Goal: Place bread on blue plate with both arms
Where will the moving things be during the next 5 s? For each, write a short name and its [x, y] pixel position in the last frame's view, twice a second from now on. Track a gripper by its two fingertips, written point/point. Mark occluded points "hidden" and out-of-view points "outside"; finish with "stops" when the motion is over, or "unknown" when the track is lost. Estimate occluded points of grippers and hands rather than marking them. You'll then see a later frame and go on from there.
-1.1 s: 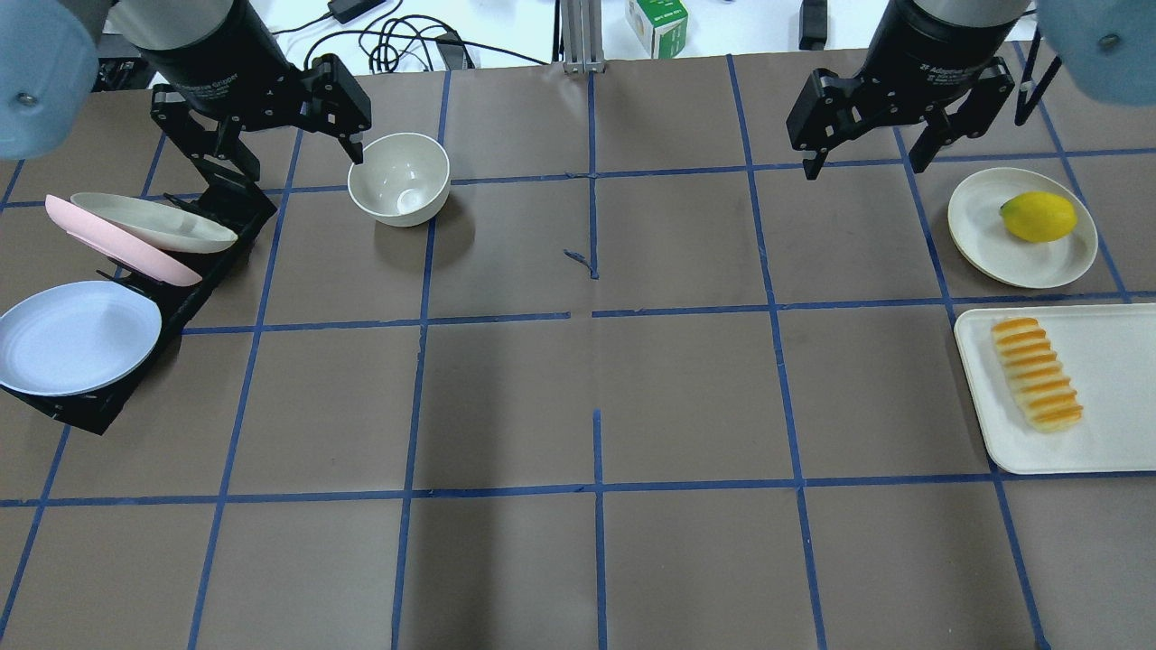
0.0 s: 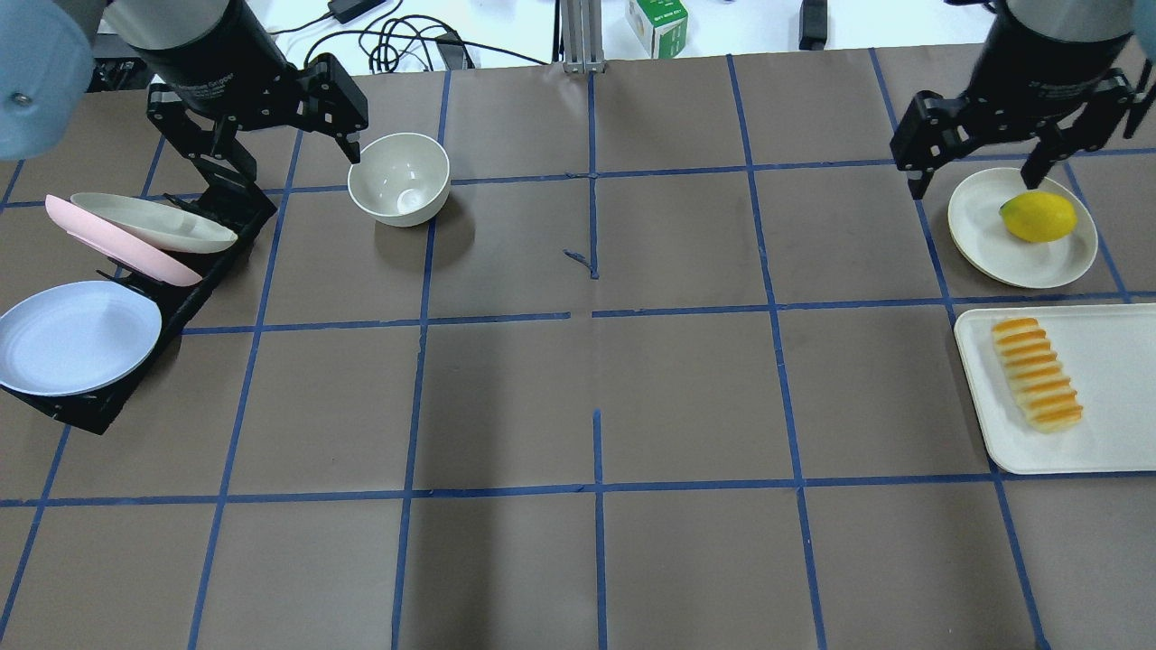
blue plate: [76, 338] [76, 338] [76, 338] [76, 338] [76, 338] [77, 338] [76, 336] [45, 323] [2, 306] [81, 240] [281, 209]
ridged golden bread: [1037, 372] [1037, 372] [1037, 372] [1037, 372] [1037, 372] [1039, 353] [1053, 298] [1035, 265] [1022, 258] [1006, 243] [980, 231]
robot's left gripper: [259, 175]/[353, 159] [185, 163]/[279, 137] outside/[57, 173] outside outside/[11, 318] outside/[22, 341] outside outside outside outside [202, 197]/[202, 197]
robot's right gripper: [911, 192]/[1016, 182] [1033, 251]/[1132, 243] [1069, 363]/[1147, 352] [1022, 384]/[1088, 370] [1018, 386]/[1069, 375] [1036, 368]/[1044, 367] [1051, 306]/[1060, 305] [1031, 272]/[1039, 271] [1021, 269]/[1029, 269] [1002, 253]/[1010, 253] [985, 244]/[993, 244]

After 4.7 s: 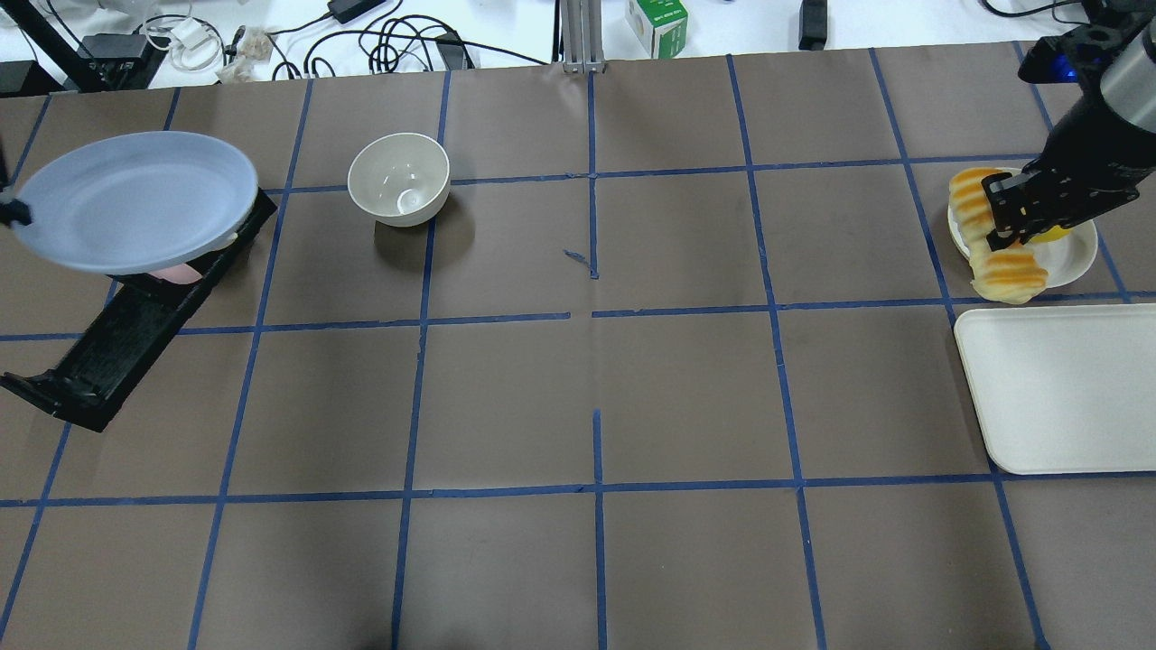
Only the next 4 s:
blue plate: [135, 202] [397, 215] [537, 255] [607, 292] [609, 297] stops
ridged golden bread: [995, 235] [968, 228] [896, 234] [824, 248] [759, 261] [695, 273] [630, 286] [624, 293] [625, 299]
robot's left gripper: [30, 224]/[30, 224] [315, 213]/[315, 213] [462, 260]/[462, 260] [538, 291]/[538, 291] [525, 287]/[534, 286] [470, 236]/[530, 230] [412, 224]/[488, 219] [361, 222]/[448, 217] [344, 220]/[433, 213]
robot's right gripper: [993, 246]/[1001, 246] [968, 240]/[977, 240] [891, 243]/[899, 243] [824, 247]/[832, 248] [748, 257]/[755, 258] [671, 259]/[678, 259] [622, 274]/[629, 274] [612, 285]/[628, 287] [584, 274]/[639, 282]

